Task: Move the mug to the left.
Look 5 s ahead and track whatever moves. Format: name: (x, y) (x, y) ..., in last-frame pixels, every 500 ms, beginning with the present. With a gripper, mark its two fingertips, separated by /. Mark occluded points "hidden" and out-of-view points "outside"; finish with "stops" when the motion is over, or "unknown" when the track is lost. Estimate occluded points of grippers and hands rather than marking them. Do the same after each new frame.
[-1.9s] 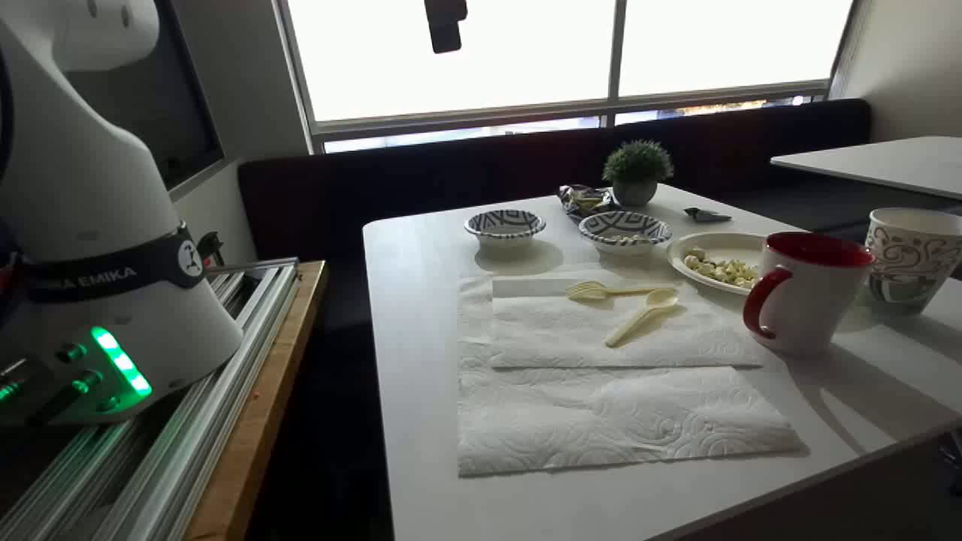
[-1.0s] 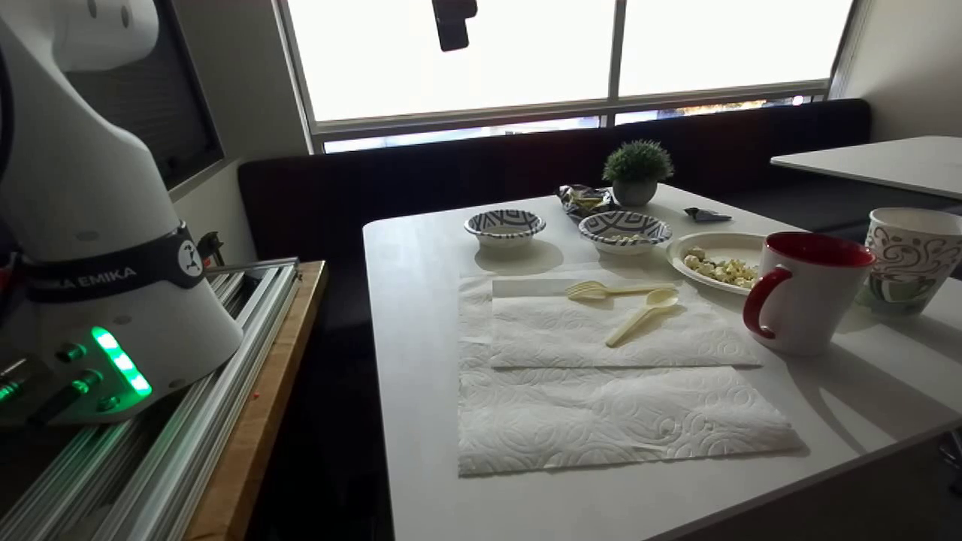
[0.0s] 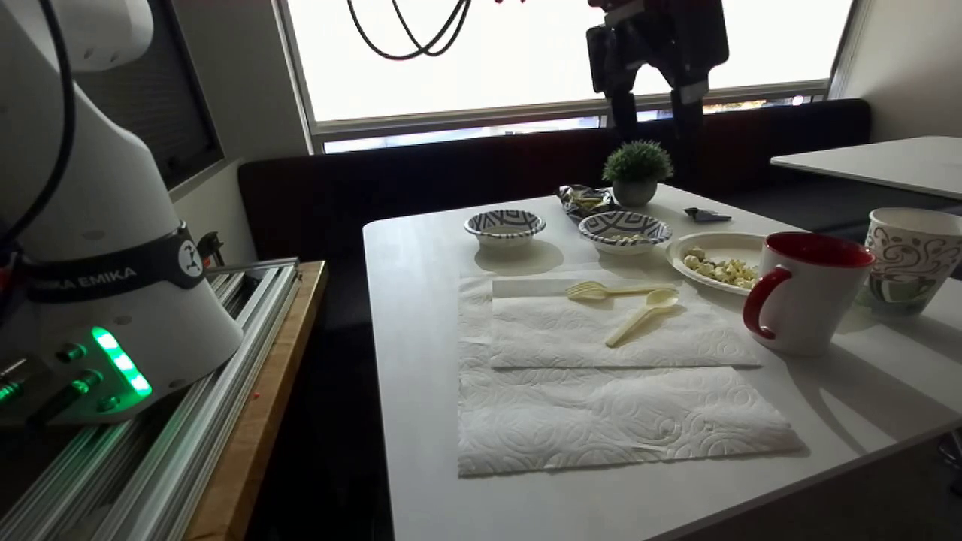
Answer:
gripper: (693, 135)/(634, 136) (745, 222)/(681, 203) (740, 243)/(682, 217) (753, 264)/(693, 235) (782, 284)/(712, 254) (799, 288)/(737, 265) (793, 293)/(761, 281) (789, 290)/(769, 283) stops

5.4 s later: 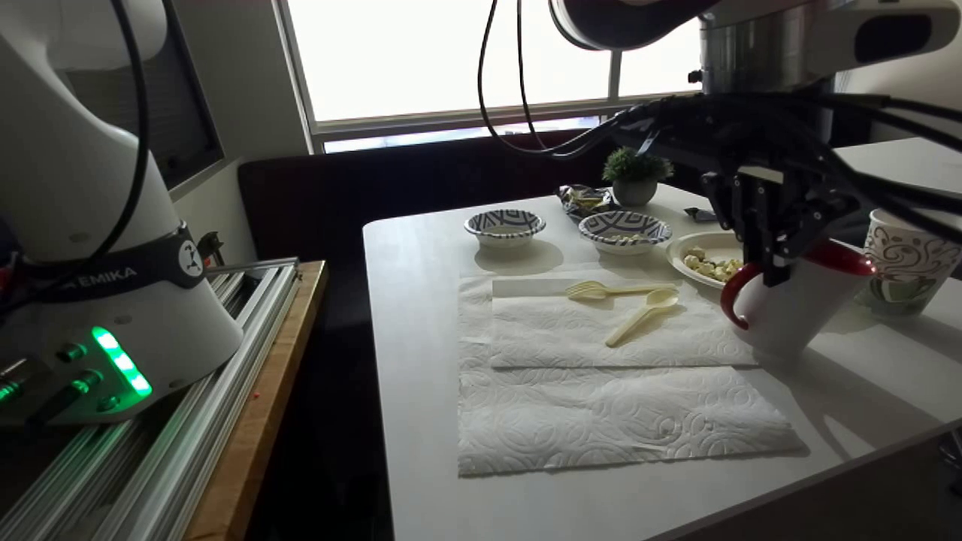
white mug with red handle: (794, 295) (781, 292) (772, 286) (764, 282) (759, 281) (759, 281) (759, 281) (759, 281) (760, 280) (765, 277) (786, 270)
gripper: (773, 282)/(757, 273) (762, 275)/(746, 267) (749, 271)/(734, 263) (741, 273)/(726, 265) (724, 275)/(687, 253) (745, 203)/(697, 167) (753, 203)/(737, 179) (766, 244)/(754, 219) (782, 262)/(773, 239) (781, 266)/(779, 262) (799, 264)/(797, 260)

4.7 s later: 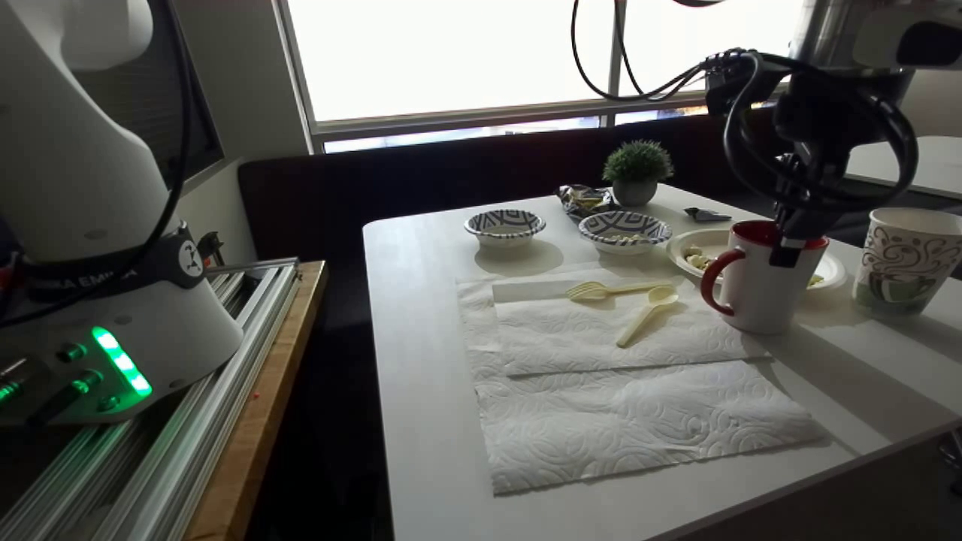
white mug with red handle: (767, 277) (796, 267) (739, 192) (678, 164) (617, 144) (574, 125) (550, 75) (543, 71) (530, 89) (523, 112) (520, 134)
gripper: (782, 266)/(781, 262) (817, 253)/(815, 249) (772, 169)/(768, 166) (658, 103)/(652, 102) (638, 110)/(632, 109) (602, 97)/(598, 97) (574, 48)/(570, 47) (567, 48)/(563, 47) (550, 67)/(546, 67) (545, 92)/(541, 92) (547, 120)/(543, 120)

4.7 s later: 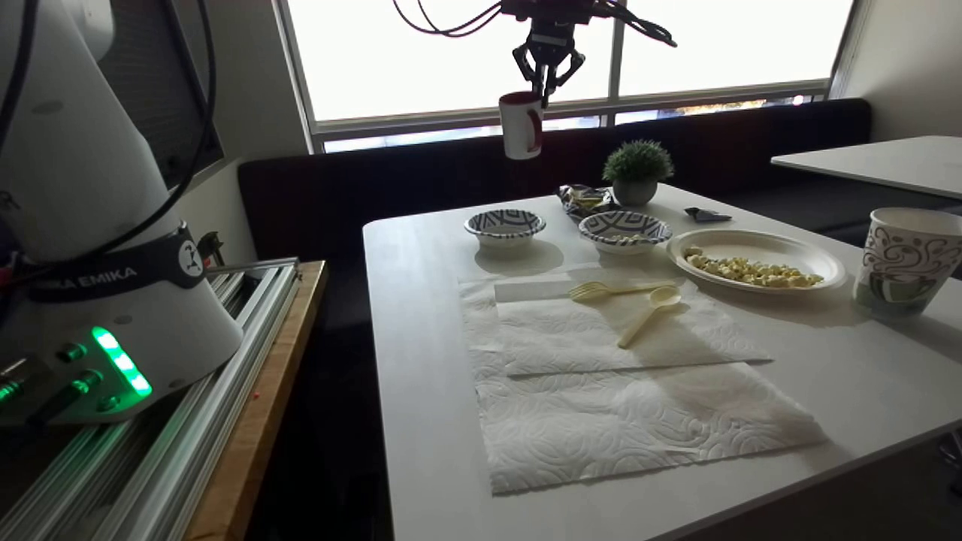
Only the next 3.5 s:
white mug with red handle: (522, 125) (519, 142) (517, 159) (519, 169) (520, 178) (520, 184) stops
gripper: (545, 107)/(541, 106) (544, 129)/(541, 128) (539, 143)/(535, 142) (538, 155)/(535, 154) (542, 161)/(539, 161) (542, 169)/(538, 168) (551, 166)/(536, 163) (569, 139)/(530, 130)

